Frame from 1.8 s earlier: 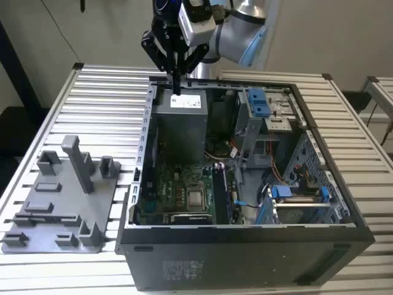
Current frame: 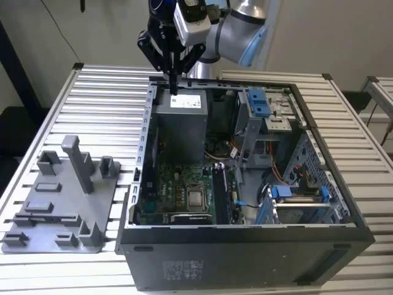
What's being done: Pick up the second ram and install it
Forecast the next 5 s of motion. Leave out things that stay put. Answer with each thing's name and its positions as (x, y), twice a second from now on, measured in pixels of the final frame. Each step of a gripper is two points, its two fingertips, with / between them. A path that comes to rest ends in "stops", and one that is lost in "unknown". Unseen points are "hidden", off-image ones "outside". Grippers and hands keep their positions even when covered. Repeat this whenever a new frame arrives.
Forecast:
black two-finger gripper: (172, 94)/(176, 94) (165, 94)/(169, 94) (158, 94)/(162, 94) (150, 93)/(154, 93) (143, 93)/(146, 93) (135, 93)/(138, 93) (127, 94)/(130, 94) (119, 94)/(122, 94) (111, 94)/(115, 94) (103, 95)/(107, 95) (95, 96)/(99, 96)

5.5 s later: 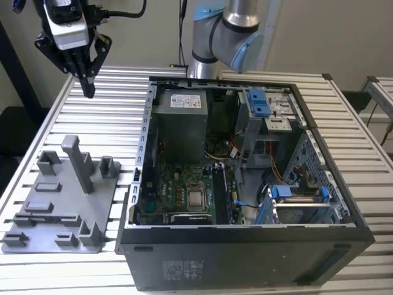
black two-finger gripper: (87, 97)/(91, 97) (79, 97)/(84, 97) (72, 98)/(76, 98) (64, 98)/(68, 98) (55, 98)/(59, 98) (47, 98)/(51, 98) (40, 98)/(45, 98) (37, 99)/(41, 99) (33, 100)/(37, 100) (29, 103)/(33, 103) (25, 108)/(29, 108)

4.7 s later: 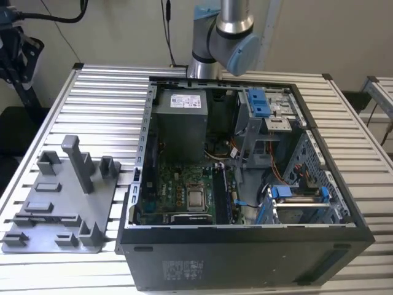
black two-finger gripper: (27, 104)/(31, 104) (23, 110)/(27, 110) (19, 117)/(23, 117) (14, 124)/(18, 124) (11, 129)/(15, 129) (8, 134)/(12, 134) (6, 137)/(10, 137) stops

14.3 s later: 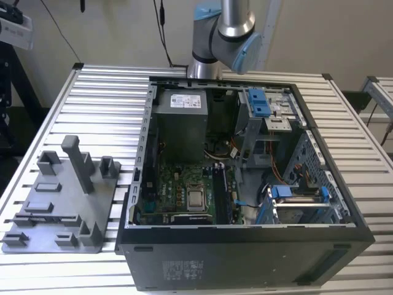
black two-finger gripper: (9, 146)/(10, 143) (7, 148)/(12, 141) (6, 150)/(14, 138) (5, 152)/(15, 136) (4, 154)/(17, 133) (4, 156)/(18, 133) (5, 157)/(18, 134) (5, 158)/(19, 134) (6, 159)/(20, 135) (8, 161)/(22, 138) (10, 164)/(24, 141)

